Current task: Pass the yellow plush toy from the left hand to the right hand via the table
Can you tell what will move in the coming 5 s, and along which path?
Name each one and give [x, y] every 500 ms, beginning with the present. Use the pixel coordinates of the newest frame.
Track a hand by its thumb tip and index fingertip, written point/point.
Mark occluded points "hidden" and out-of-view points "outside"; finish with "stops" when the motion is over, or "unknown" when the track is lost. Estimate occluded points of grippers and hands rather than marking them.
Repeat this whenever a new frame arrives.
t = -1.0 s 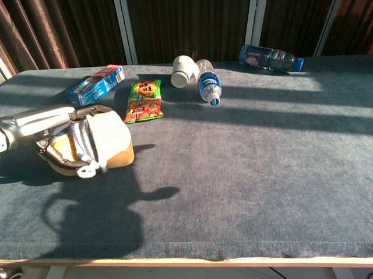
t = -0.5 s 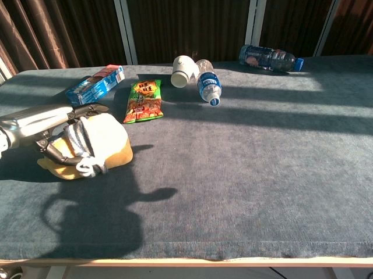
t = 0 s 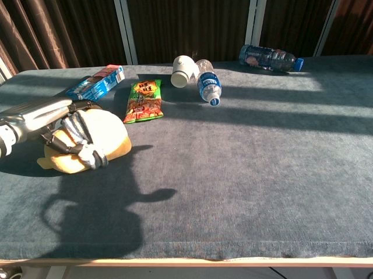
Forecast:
yellow plush toy with striped scarf: [87, 141] [117, 95] [191, 104] [211, 139] [214, 146] [214, 148] [214, 148] [214, 148] [214, 148] [209, 148] [210, 125]
left robot hand: [85, 149]/[103, 110] [114, 106]/[129, 62] [191, 112]/[202, 66] [212, 146]/[221, 100] [193, 155]/[208, 96] [96, 145]/[123, 88] outside outside outside outside outside
right robot hand: outside outside outside outside outside outside outside [311, 138]/[270, 73] [255, 153]/[223, 99] [227, 156]/[203, 108] [220, 128]/[214, 95]

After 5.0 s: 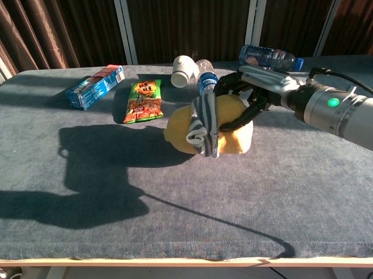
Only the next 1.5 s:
yellow plush toy with striped scarf: [210, 125] [294, 103] [340, 122] [343, 125]
right robot hand: [220, 128]/[214, 95] [305, 109]/[299, 74] [359, 124]/[347, 86] [372, 110]/[354, 63]

